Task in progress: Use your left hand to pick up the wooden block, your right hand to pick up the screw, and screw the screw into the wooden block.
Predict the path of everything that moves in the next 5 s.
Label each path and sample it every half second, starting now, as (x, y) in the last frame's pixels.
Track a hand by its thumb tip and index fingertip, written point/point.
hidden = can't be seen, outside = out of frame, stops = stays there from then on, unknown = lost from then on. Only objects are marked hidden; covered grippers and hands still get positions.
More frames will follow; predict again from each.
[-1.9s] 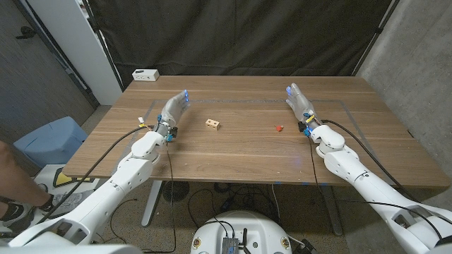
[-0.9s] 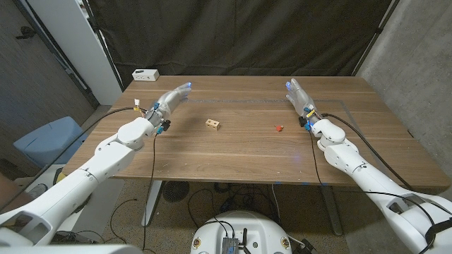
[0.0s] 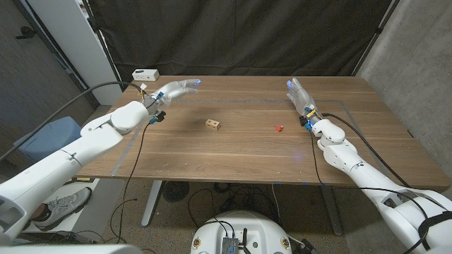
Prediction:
left hand: (197, 91)/(198, 82) (201, 97)/(204, 84) (201, 103)/(206, 87) (197, 107)/(206, 90) (195, 110)/(206, 93) (196, 112)/(208, 95) (199, 115)/(211, 99) (201, 119)/(213, 104) (202, 123)/(214, 108) (204, 125)/(215, 111) (206, 127)/(217, 114)

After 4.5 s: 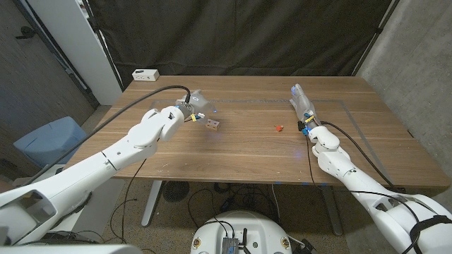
left hand: (204, 125)/(215, 111) (206, 127)/(217, 114) (208, 128)/(218, 115) (208, 131)/(219, 117) (210, 131)/(221, 119) (212, 132)/(222, 119) (211, 131)/(222, 120) (211, 130)/(221, 120) stops

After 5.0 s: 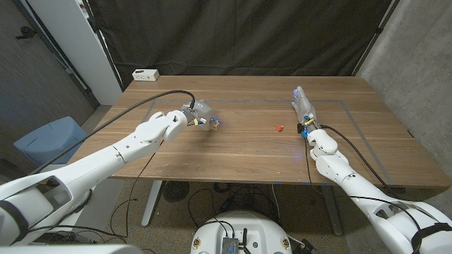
wooden block with holes: (213, 125) (213, 125) (213, 125) (213, 125) (215, 123) (217, 118) (219, 113) (221, 108) (223, 104) (227, 101) (230, 97)
left hand: (208, 130)/(218, 121) (208, 130)/(217, 122) (209, 130)/(215, 122) (210, 130)/(215, 122) (211, 128)/(217, 119) (214, 124)/(218, 114) (217, 119)/(219, 110) (220, 115)/(221, 105) (223, 111)/(223, 102) (226, 108)/(226, 98) (230, 104)/(230, 94)

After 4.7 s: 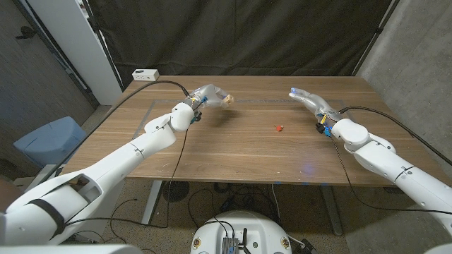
wooden block with holes: (229, 99) (232, 96) (234, 95) (236, 95) (237, 95) (238, 95) (240, 95) (242, 97) (243, 99) stops
left hand: (228, 106)/(228, 95) (231, 102)/(231, 92) (234, 100)/(234, 91) (237, 100)/(236, 92) (238, 99)/(237, 92) (238, 100)/(237, 92) (240, 100)/(240, 93) (242, 102)/(241, 94) (243, 103)/(242, 95) stops
right hand: (293, 99)/(290, 94) (288, 99)/(289, 91) (286, 102)/(287, 91) (286, 107)/(286, 94) (286, 112)/(283, 98) (287, 117)/(281, 102) (289, 120)/(281, 105) (290, 123)/(281, 107) (289, 124)/(279, 109) (288, 126)/(277, 111) (287, 128)/(276, 114)

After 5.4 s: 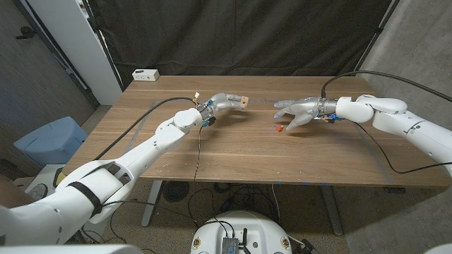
right hand: (286, 129)/(275, 116) (285, 131)/(274, 119) (285, 133)/(274, 122) (284, 134)/(273, 124) (283, 135)/(273, 125) stops

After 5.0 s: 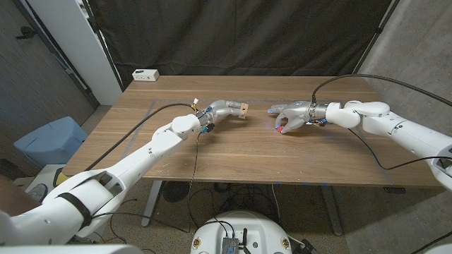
wooden block with holes: (243, 111) (243, 111) (243, 112) (243, 112) (244, 112) (245, 111) (246, 111) (248, 111) (249, 109) (251, 107) (253, 105)
small red screw: (280, 128) (280, 129) (281, 128) (280, 127) (280, 124) (279, 120) (280, 115) (281, 110) (281, 104) (282, 99) (282, 96)
left hand: (242, 113)/(242, 106) (242, 114)/(242, 107) (242, 114)/(242, 107) (242, 114)/(242, 107) (243, 113)/(244, 107) (244, 113)/(245, 106) (246, 112)/(246, 106) (247, 112)/(247, 106) (248, 111)/(248, 105) (251, 110)/(251, 102) (252, 108)/(252, 101)
right hand: (282, 133)/(276, 127) (282, 133)/(277, 127) (282, 132)/(278, 127) (282, 131)/(278, 126) (281, 128)/(278, 122) (280, 124)/(278, 118) (280, 119)/(279, 113) (280, 114)/(280, 108) (280, 108)/(280, 103) (281, 102)/(281, 97) (281, 99)/(281, 94)

